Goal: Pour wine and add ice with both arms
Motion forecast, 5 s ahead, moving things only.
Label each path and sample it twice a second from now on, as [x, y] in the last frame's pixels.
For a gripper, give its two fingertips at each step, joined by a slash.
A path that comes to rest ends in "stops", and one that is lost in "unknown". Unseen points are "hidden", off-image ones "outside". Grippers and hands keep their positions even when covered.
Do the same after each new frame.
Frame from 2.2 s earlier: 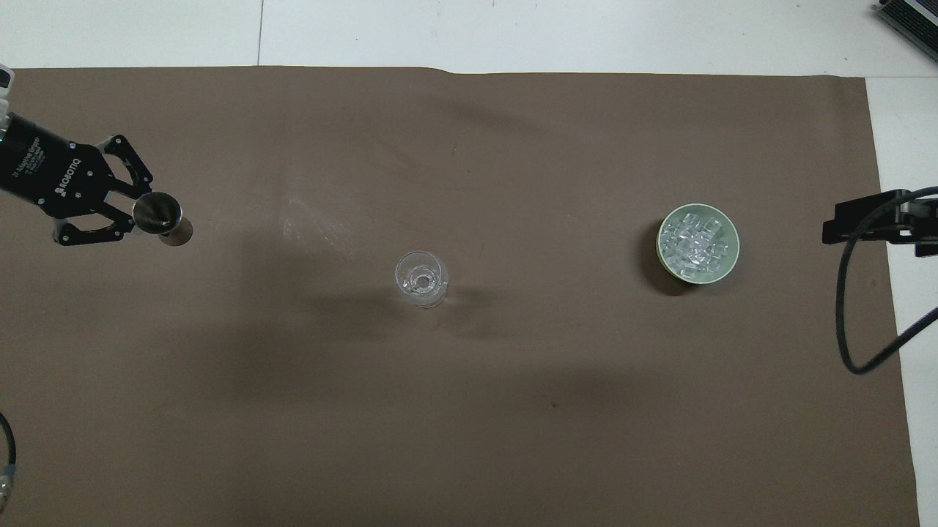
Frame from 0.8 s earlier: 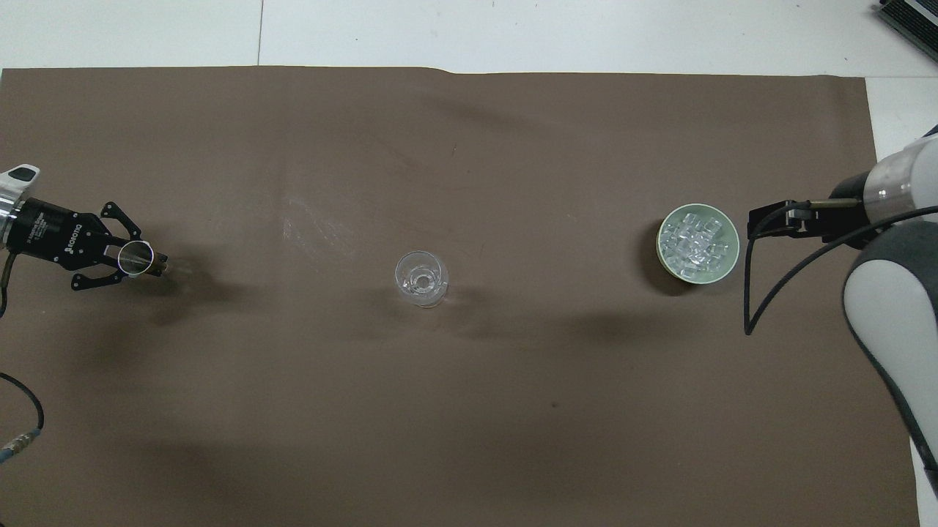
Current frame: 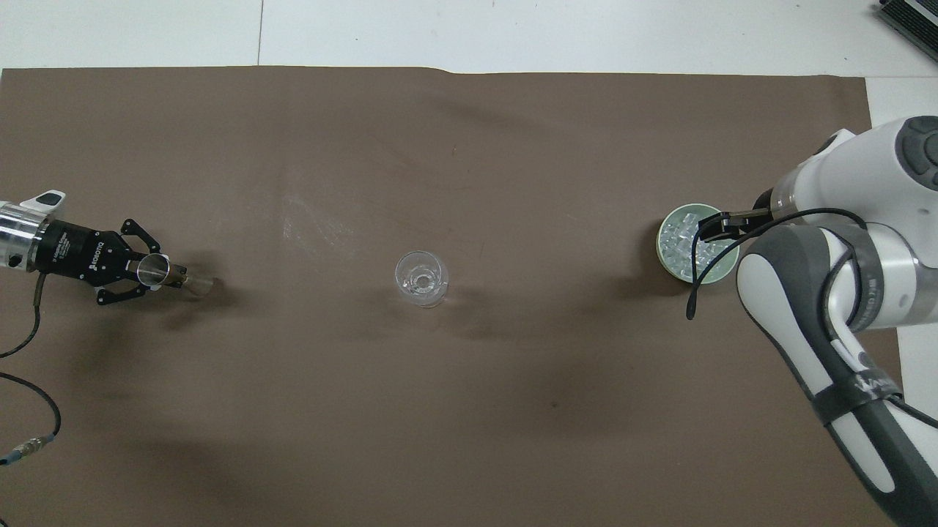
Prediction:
metal jigger: [173, 275] [180, 274] [184, 281] [186, 287] [188, 290] stops
robot's left gripper: [188, 267]/[184, 280] [194, 265]/[190, 278] [197, 270]/[193, 282] [197, 278]/[193, 290] [200, 280]/[196, 292] [201, 283]/[197, 295] [201, 284]/[197, 296] [201, 278]/[193, 303] [196, 268]/[178, 317] [173, 267]/[147, 317] [124, 232]/[94, 284]
robot's right gripper: [764, 232]/[705, 235] [739, 238]/[683, 244] [726, 243]/[675, 251] [710, 241]/[673, 249] [703, 243]/[687, 246] [713, 235]/[697, 238] [747, 227]/[728, 230] [790, 238]/[767, 241] [799, 242]/[776, 243] [713, 248]/[689, 249] [606, 273]/[582, 272]

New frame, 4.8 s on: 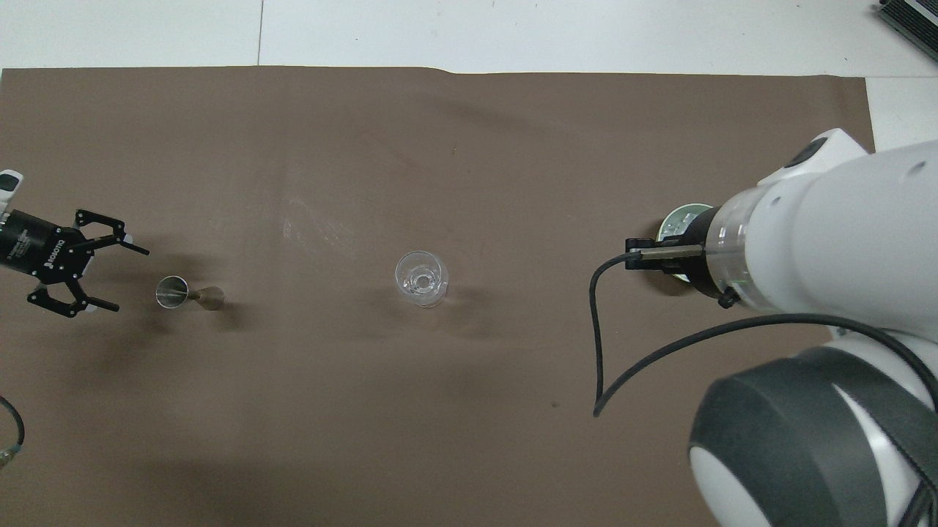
robot's left gripper: [146, 249]/[118, 300] [101, 213]/[71, 266] [55, 192]/[21, 240] [12, 174]/outside outside [10, 196]/outside [75, 235]/outside [93, 250]/[3, 244] [94, 243]/[7, 235] [83, 248]/outside [80, 248]/outside
robot's right gripper: [665, 259]/[641, 258] [518, 284]/[494, 283] [446, 284]/[424, 283] [432, 276]/[411, 276] stops

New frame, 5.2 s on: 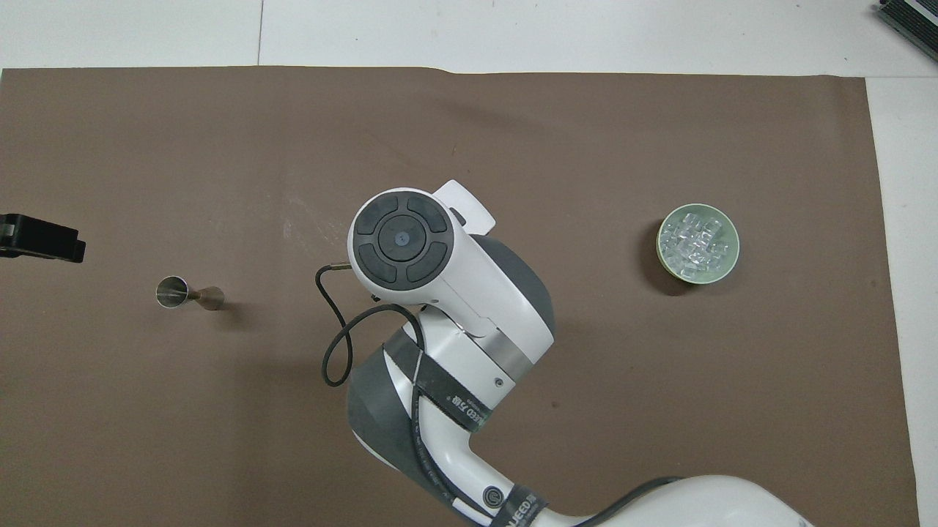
robot's right gripper: [430, 273]/[407, 273] [430, 273]/[406, 273] [431, 273]/[405, 273] [433, 272]/[406, 272] [450, 256]/[418, 255] [573, 234]/[523, 228] [721, 240]/[638, 228] [807, 251]/[721, 238] [846, 251]/[760, 236] [898, 274]/[807, 261] [896, 274]/[805, 263]

